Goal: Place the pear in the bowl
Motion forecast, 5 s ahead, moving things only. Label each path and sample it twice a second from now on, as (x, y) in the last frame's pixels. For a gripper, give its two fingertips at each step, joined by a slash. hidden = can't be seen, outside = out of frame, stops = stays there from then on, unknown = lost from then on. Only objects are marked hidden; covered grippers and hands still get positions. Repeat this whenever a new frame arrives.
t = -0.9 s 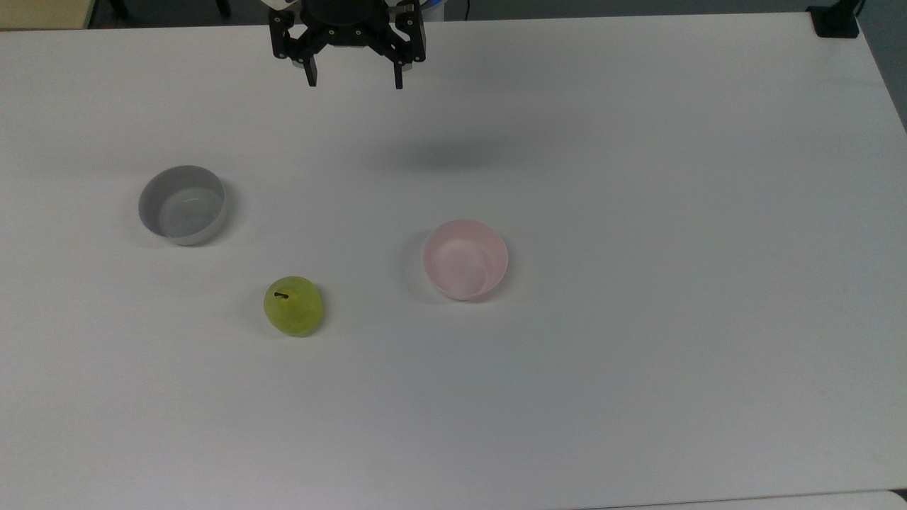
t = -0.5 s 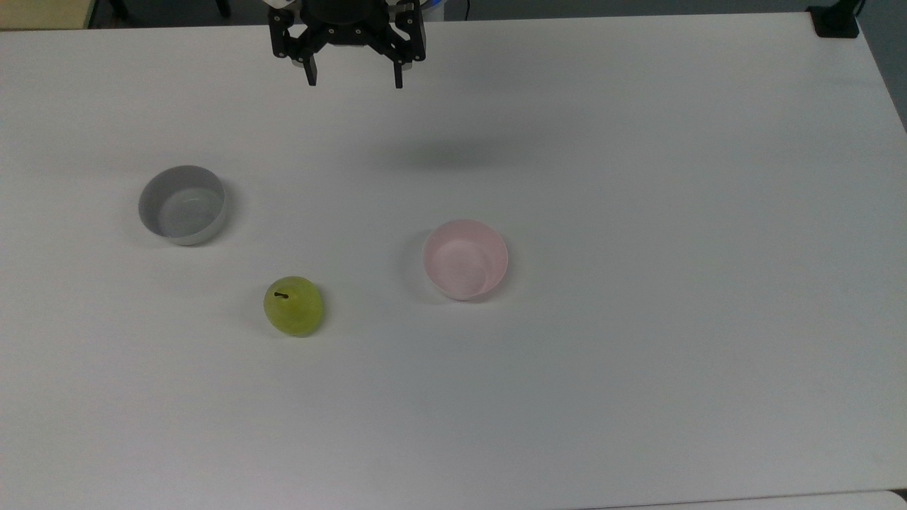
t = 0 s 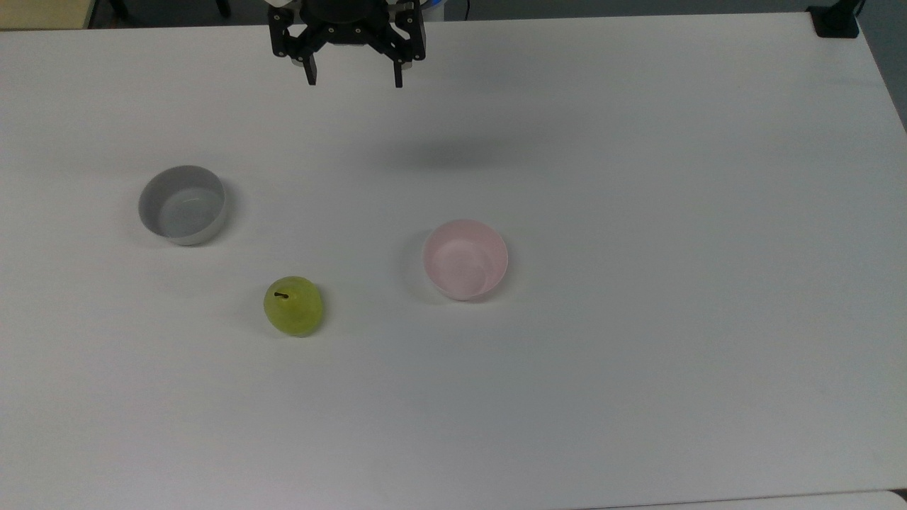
green pear: (295, 306) (295, 306) (295, 306) (295, 306) (295, 306) (295, 306) (295, 306) (298, 309) (299, 307) (385, 261) (446, 234)
gripper: (317, 78)/(398, 82) (313, 78)/(394, 83) (272, 116)/(353, 124) (244, 189)/(321, 200) (244, 248)/(317, 257) (258, 285)/(325, 291) (261, 292)/(327, 297) (265, 299)/(321, 304) (265, 301)/(321, 305) (343, 268)/(402, 267) (426, 229)/(481, 224)

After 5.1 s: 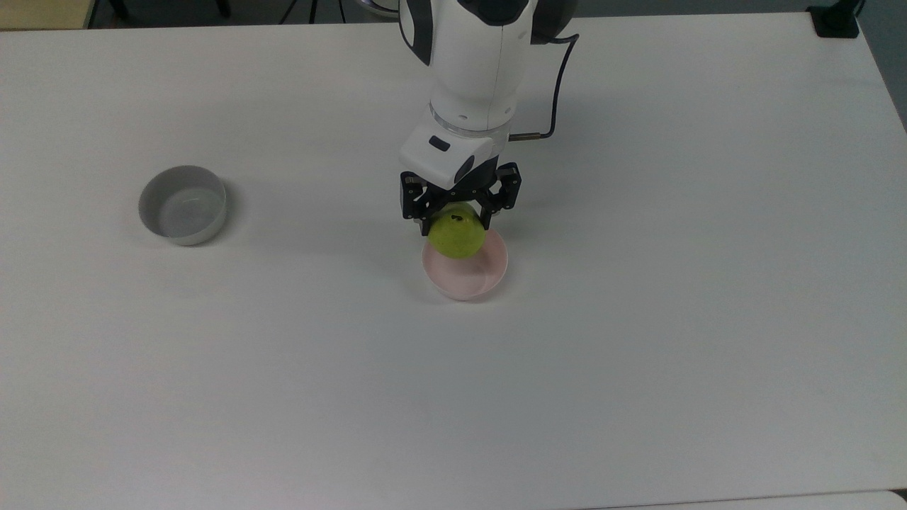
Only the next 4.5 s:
green pear: (456, 229) (459, 239) (464, 248) (467, 252) (467, 261) (466, 269) stops
gripper: (428, 229)/(483, 224) (430, 237)/(485, 232) (436, 246)/(489, 241) (439, 249)/(493, 244) (436, 248)/(497, 243) (437, 248)/(497, 243) (415, 201)/(484, 199) (327, 94)/(407, 97) (308, 50)/(391, 56) (299, 37)/(382, 43)

